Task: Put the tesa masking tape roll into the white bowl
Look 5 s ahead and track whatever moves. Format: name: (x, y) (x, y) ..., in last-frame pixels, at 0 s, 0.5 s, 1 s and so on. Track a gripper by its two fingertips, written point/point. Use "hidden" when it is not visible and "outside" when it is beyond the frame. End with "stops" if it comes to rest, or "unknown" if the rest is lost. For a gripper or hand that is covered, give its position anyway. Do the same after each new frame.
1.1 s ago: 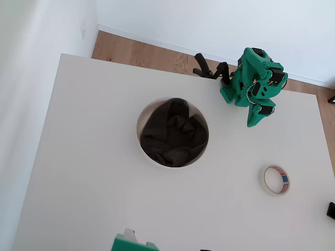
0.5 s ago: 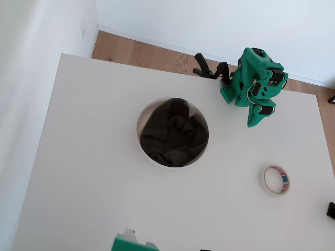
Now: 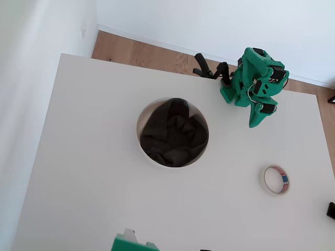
masking tape roll: (274, 180) (274, 180) (274, 180) (274, 180) (274, 180) (274, 180) (277, 178) (283, 175) (297, 184) (236, 138) (170, 122)
gripper: (250, 128)/(250, 128) (261, 135)/(261, 135) (276, 154)/(283, 166) (273, 167)/(280, 184) (276, 165)/(284, 183) (274, 164)/(281, 182) (273, 161)/(278, 177) (277, 161)/(278, 163) (287, 170)/(288, 172) (235, 132)/(235, 133) (178, 119)/(177, 120)

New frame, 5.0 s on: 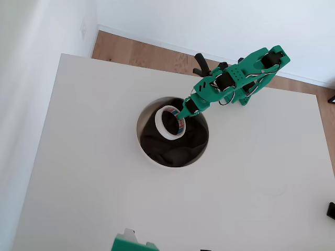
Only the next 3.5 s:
masking tape roll: (170, 122) (165, 130) (160, 135) stops
gripper: (178, 119)/(177, 120) (176, 123)/(172, 124) (176, 124)/(176, 124) (175, 124)/(175, 124) (210, 136)/(210, 136) (283, 126)/(283, 126) (262, 127)/(262, 127) (250, 128)/(250, 128)

